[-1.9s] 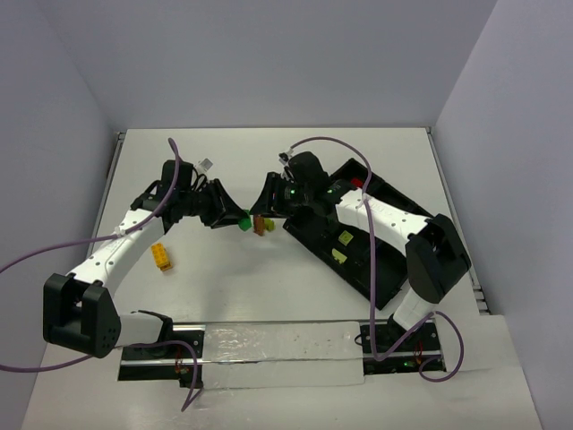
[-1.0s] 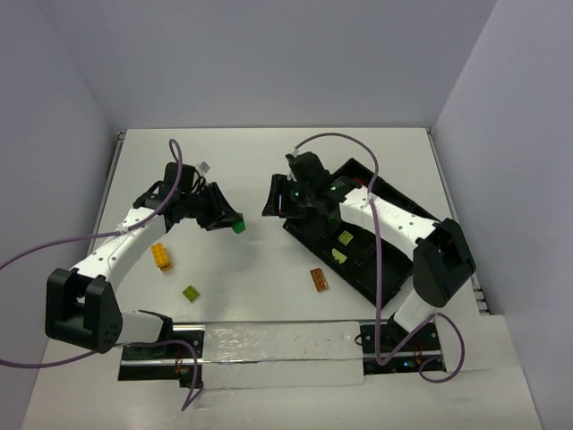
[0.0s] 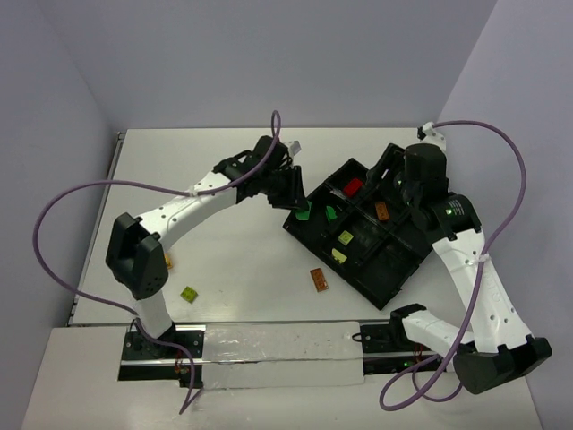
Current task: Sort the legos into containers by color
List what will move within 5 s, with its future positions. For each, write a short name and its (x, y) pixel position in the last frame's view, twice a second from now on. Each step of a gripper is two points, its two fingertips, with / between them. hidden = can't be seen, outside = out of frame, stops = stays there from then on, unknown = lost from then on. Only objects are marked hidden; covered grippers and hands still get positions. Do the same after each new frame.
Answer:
dark green square brick: (303, 211) (318, 198) (322, 218) (322, 217) (322, 217) (322, 217) hidden (322, 217) stops
brown-orange flat plate: (319, 279) (319, 279) (319, 279) (319, 279) hidden (313, 281) hidden hidden hidden (398, 210) (391, 205)
robot's left gripper: (298, 208)/(307, 207) (314, 192)/(325, 192) (304, 197)/(320, 198) (216, 165)/(239, 159) (212, 167)/(235, 160) (212, 168)/(234, 162) (206, 169)/(229, 163) (202, 177)/(224, 170) (204, 178)/(226, 171) (206, 171)/(227, 164) (203, 175)/(225, 169)
robot's right gripper: (370, 172)/(391, 181) (367, 177)/(389, 186) (345, 194)/(368, 199) (312, 278)/(335, 273) (299, 281)/(321, 276) (306, 277)/(311, 275) (320, 216)/(324, 216) (412, 213)/(415, 216) (420, 215)/(423, 217) (398, 199)/(401, 202) (385, 191)/(400, 201)

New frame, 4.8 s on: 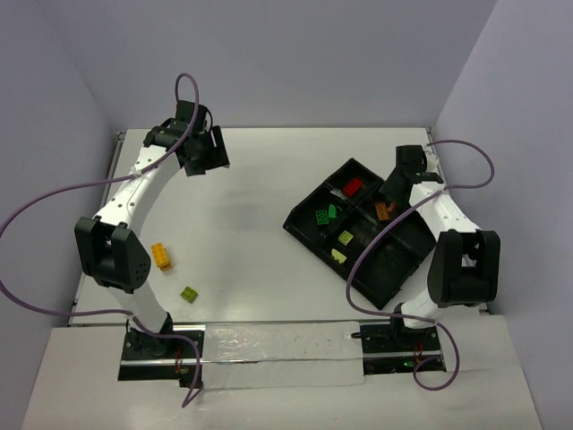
lime green small brick: (189, 294) (189, 294) (189, 294) (189, 294) (189, 294) (211, 254) (239, 204) (261, 185) (269, 183) (268, 187) (266, 190)
robot's left gripper: (205, 172)/(227, 165) (191, 197)/(213, 190) (174, 255)/(194, 240) (178, 296)/(198, 274) (185, 297)/(200, 278) (193, 286)/(200, 279) (234, 201)/(240, 196) (267, 181)/(270, 175) (272, 185)/(273, 178) (270, 189)/(271, 183) (269, 191)/(270, 185)
robot's right gripper: (387, 194)/(400, 202) (365, 184)/(382, 192) (320, 193)/(339, 197) (322, 194)/(342, 197) (323, 195)/(342, 199) (324, 196)/(343, 199) (303, 190)/(322, 191) (278, 201)/(294, 198) (283, 218)/(293, 200) (271, 209)/(276, 189) (267, 203)/(269, 182)

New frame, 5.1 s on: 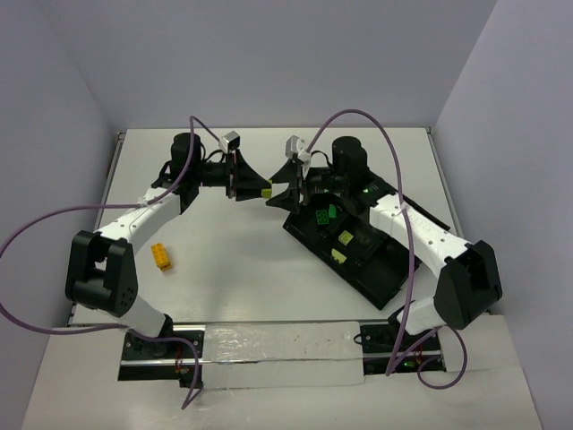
lime green small brick: (266, 190) (266, 190) (268, 189) (312, 190) hidden hidden hidden hidden hidden hidden hidden
robot's left gripper: (269, 192)/(270, 185) (269, 193)/(270, 187) (266, 199)/(272, 180) (239, 187)/(249, 169) (206, 194)/(226, 176) (180, 201)/(204, 183) (174, 192)/(198, 174) (157, 200)/(181, 180) (134, 242)/(158, 222) (133, 246)/(157, 226) (133, 248)/(157, 229)
robot's right gripper: (266, 202)/(268, 181) (264, 197)/(264, 187) (267, 195)/(269, 186) (325, 193)/(334, 188) (381, 232)/(391, 237) (391, 239)/(401, 247) (408, 226)/(417, 235) (417, 221)/(426, 230) stops

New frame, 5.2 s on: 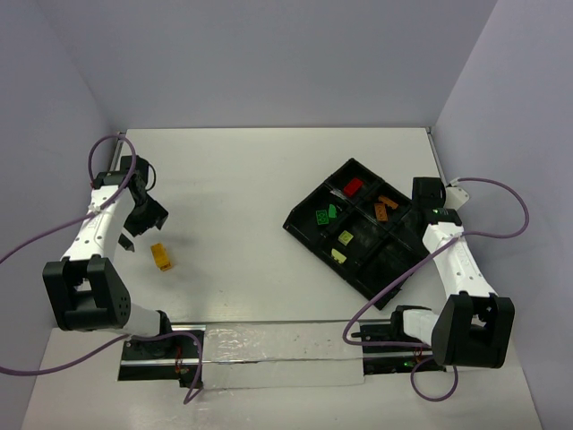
yellow curved brick: (160, 255) (160, 255) (160, 255) (163, 252) (182, 230) (214, 192) (217, 180) (223, 170) (244, 181) (258, 184) (266, 177)
yellow curved brick: (163, 260) (163, 260) (163, 260) (166, 257) (188, 234) (222, 195) (225, 182) (231, 172) (255, 183) (271, 186) (282, 180)
pale green square brick: hidden hidden hidden hidden hidden (218, 193) (221, 181) (228, 171) (250, 182) (265, 185) (275, 179)
robot's left gripper: (133, 249)/(157, 229) (133, 252)/(157, 232) (142, 261)/(163, 243) (156, 262)/(165, 254) (179, 230)/(186, 225) (211, 202)/(219, 198) (214, 189)/(221, 185) (219, 171)/(226, 168) (240, 187)/(246, 183) (262, 187)/(265, 184) (267, 182)/(269, 180)
robot's right gripper: (414, 223)/(422, 232) (415, 223)/(423, 231) (413, 222)/(421, 230) (412, 223)/(420, 232) (408, 225)/(416, 233) (415, 224)/(423, 233) (419, 224)/(431, 236) (420, 207)/(440, 225) (370, 188)/(392, 195) (304, 188)/(320, 188) (288, 184)/(299, 186)

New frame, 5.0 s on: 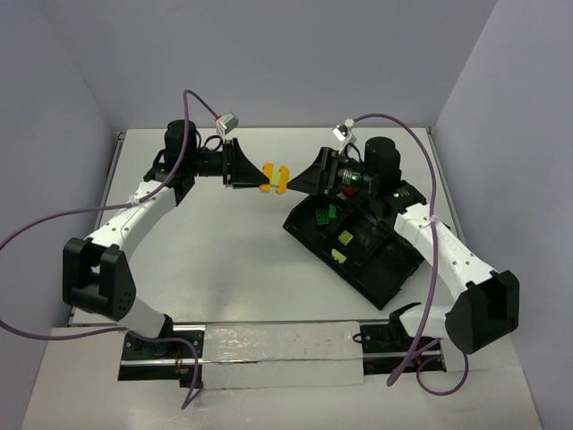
yellow curved brick: (266, 177) (266, 179) (265, 183) (264, 185) (276, 192) (325, 222) (370, 257) (376, 274) stops
yellow curved brick: (282, 180) (282, 182) (281, 187) (290, 195) (337, 194) (411, 183) (448, 180) (452, 181) (432, 177) (374, 179) (341, 182)
pale green square brick: (275, 179) (275, 181) (274, 185) (282, 193) (331, 191) (406, 179) (444, 176) (448, 176) (425, 174) (366, 177) (332, 180)
robot's left gripper: (267, 182)/(269, 180) (267, 184)/(268, 182) (266, 188)/(267, 185) (265, 189)/(266, 187) (265, 197)/(267, 195) (333, 225)/(338, 227) (377, 257)/(382, 260) (374, 256)/(391, 268) (306, 183)/(324, 185) (295, 164)/(299, 164) (326, 176)/(328, 177)
robot's right gripper: (287, 184)/(299, 186) (279, 185)/(285, 187) (280, 188)/(282, 190) (287, 200)/(289, 202) (334, 195)/(341, 197) (419, 183)/(430, 191) (443, 182)/(453, 191) (448, 183)/(459, 192) (423, 180)/(435, 186) (349, 180)/(357, 180) (338, 187)/(342, 185)

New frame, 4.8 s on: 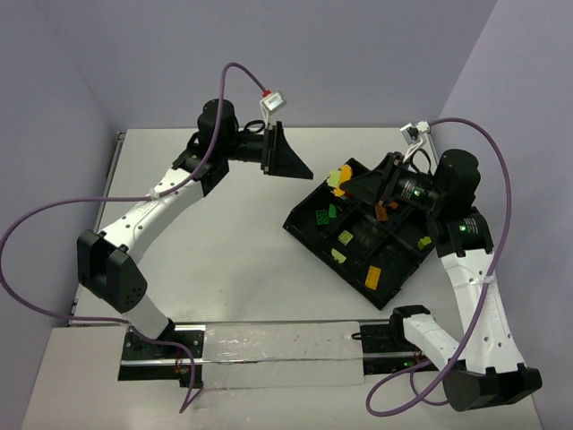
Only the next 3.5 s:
yellow curved brick: (343, 180) (339, 183) (339, 184) (360, 189) (394, 223) (391, 256) (390, 268) (390, 271)
pale green square brick: (334, 178) (331, 182) (328, 183) (315, 184) (344, 211) (344, 235) (349, 248) (350, 253)
robot's left gripper: (311, 174)/(313, 174) (330, 176)/(331, 177) (334, 181)/(335, 182) (322, 180)/(322, 181) (344, 206)/(349, 207) (346, 236)/(353, 238) (343, 234)/(357, 237) (337, 205)/(355, 210)
robot's right gripper: (342, 183)/(347, 182) (337, 187)/(342, 185) (336, 187)/(341, 185) (357, 190)/(365, 191) (395, 218)/(405, 224) (390, 253)/(400, 260) (384, 255)/(402, 270) (386, 228)/(412, 249)

